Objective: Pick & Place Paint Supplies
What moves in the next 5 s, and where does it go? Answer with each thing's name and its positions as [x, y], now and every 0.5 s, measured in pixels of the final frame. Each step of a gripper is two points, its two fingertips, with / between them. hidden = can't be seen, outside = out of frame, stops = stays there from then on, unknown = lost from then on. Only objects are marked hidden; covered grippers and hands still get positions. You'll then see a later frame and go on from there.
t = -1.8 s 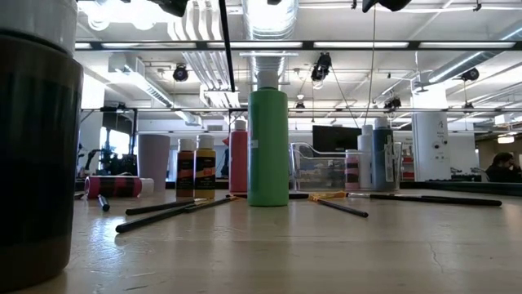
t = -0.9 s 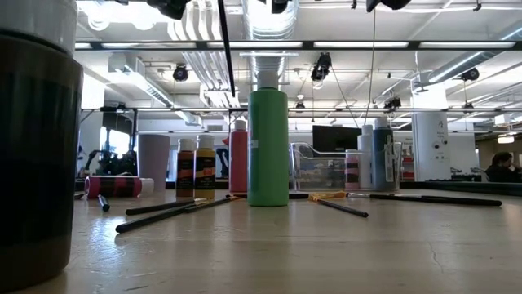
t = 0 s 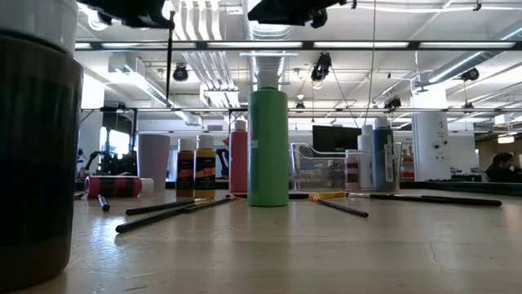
thin black paintbrush: [170, 55] [165, 81] [160, 105] [157, 125] [156, 144] [153, 155] [151, 155] stops
lavender cup: [153, 162] [153, 162] [153, 162] [153, 162] [153, 162] [153, 162] [149, 162] [145, 162] stops
robot's left gripper: [172, 28]/[172, 28] [166, 66]/[166, 66] [161, 81]/[161, 81] [160, 106]/[161, 106] [160, 125]/[160, 125] [159, 129]/[160, 130] [160, 122]/[165, 122] [176, 99]/[180, 98] [205, 73]/[206, 69] [217, 92]/[222, 88] [226, 125]/[232, 125]
robot's right gripper: [250, 18]/[259, 21] [273, 7]/[280, 12] outside/[316, 5] outside/[317, 5] outside/[316, 5] outside/[316, 4] outside/[316, 3] outside/[315, 3] outside/[316, 4] stops

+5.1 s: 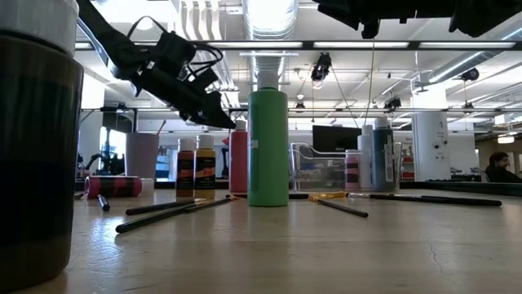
red paint bottle: [239, 158] [239, 158] [239, 158] [239, 158] [239, 158] [239, 158] [236, 112] [237, 83] [237, 74] [238, 70] [238, 69]
robot's left gripper: [226, 127]/[232, 127] [222, 133]/[228, 133] [216, 142]/[223, 143] [226, 158]/[234, 159] [238, 163]/[247, 164] [238, 160]/[243, 161] [241, 113]/[242, 108] [244, 88]/[242, 81] [244, 82]/[240, 76] [248, 75]/[242, 69] [248, 75]/[242, 69]
robot's right gripper: outside/[316, 8] outside/[316, 8] [312, 0]/[316, 7] outside/[316, 8] outside/[316, 8] [311, 5]/[315, 10] [305, 14]/[308, 20] [270, 7]/[275, 17] [241, 6]/[249, 20] [234, 22]/[243, 35] [234, 25]/[240, 32]

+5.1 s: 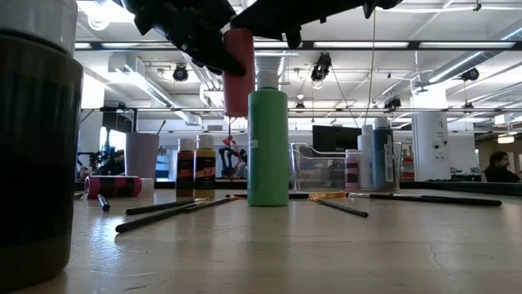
red paint bottle: [238, 69] [241, 73] [282, 75] [310, 91] [321, 127] [325, 141] [328, 148] [331, 156] [332, 158] [337, 158] [337, 158]
robot's left gripper: [248, 75]/[242, 70] [246, 83]/[243, 79] [231, 80]/[233, 81] [222, 67]/[228, 63] [221, 74]/[228, 70] stops
robot's right gripper: [235, 25]/[239, 30] [240, 30]/[243, 34] [276, 38]/[279, 41] [315, 62]/[320, 64] [314, 100]/[320, 101] [319, 121]/[325, 120] [321, 130]/[327, 129] [321, 132]/[329, 130] [321, 132]/[330, 130] [325, 126]/[337, 124] [327, 102]/[335, 99]

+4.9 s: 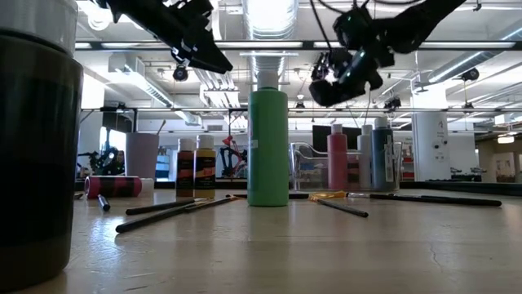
robot's left gripper: [223, 72]/[229, 69] [224, 70]/[231, 66] [224, 70]/[230, 67] [224, 70]/[230, 67] [224, 70]/[230, 67] [223, 72]/[230, 69] [205, 27]/[198, 11] outside [152, 25]/[139, 7] [143, 105]/[127, 96] [136, 133]/[127, 122]
robot's right gripper: [326, 105]/[336, 102] [344, 117]/[344, 117] [339, 140]/[339, 140] [335, 145]/[335, 145] [335, 142]/[335, 142] [334, 133]/[334, 133] [330, 55]/[330, 55] [371, 4]/[371, 4] [371, 6]/[371, 6] [365, 16]/[365, 16] [359, 30]/[359, 30]

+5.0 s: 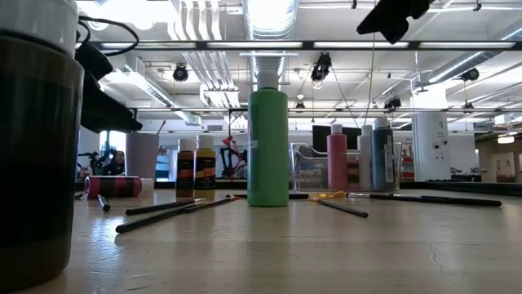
black paintbrush with gold ferrule: [288, 196] [288, 196] [288, 196] [288, 196] [288, 196] [288, 196] [288, 196] [288, 196] [288, 196] [288, 194] [294, 167]
robot's right gripper: [359, 31]/[359, 32] [350, 59]/[350, 59] [352, 108]/[352, 108] [358, 129]/[358, 129] [350, 148]/[347, 146] [337, 168]/[333, 168] [339, 184]/[335, 184] [341, 201]/[337, 200] [340, 197]/[339, 197] [340, 197]/[340, 197] [337, 171]/[337, 171]

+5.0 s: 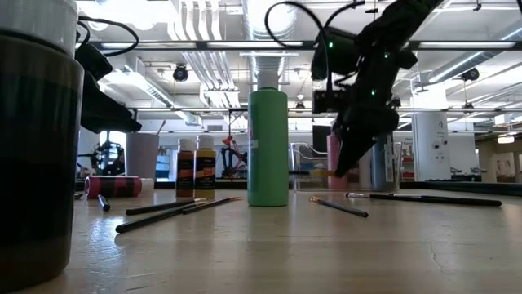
black paintbrush with gold ferrule: [294, 172] [289, 91] [282, 9] hidden [229, 11] [190, 23] [176, 24] [166, 16] [166, 20] stops
robot's left gripper: [135, 135]/[126, 125] [135, 136]/[126, 124] [133, 138]/[123, 129] [137, 132]/[130, 119] [142, 123]/[137, 103] [149, 109]/[150, 80] [155, 76]/[148, 41] [185, 67]/[180, 30] [222, 43]/[216, 1] [229, 47]/[224, 4] [227, 35]/[222, 7]
robot's right gripper: [338, 174]/[338, 174] [324, 104]/[324, 104] [298, 32]/[298, 32] outside [260, 31]/[260, 31] [241, 32]/[241, 32] [236, 29]/[236, 29] [233, 24]/[233, 24] [233, 27]/[233, 27] stops

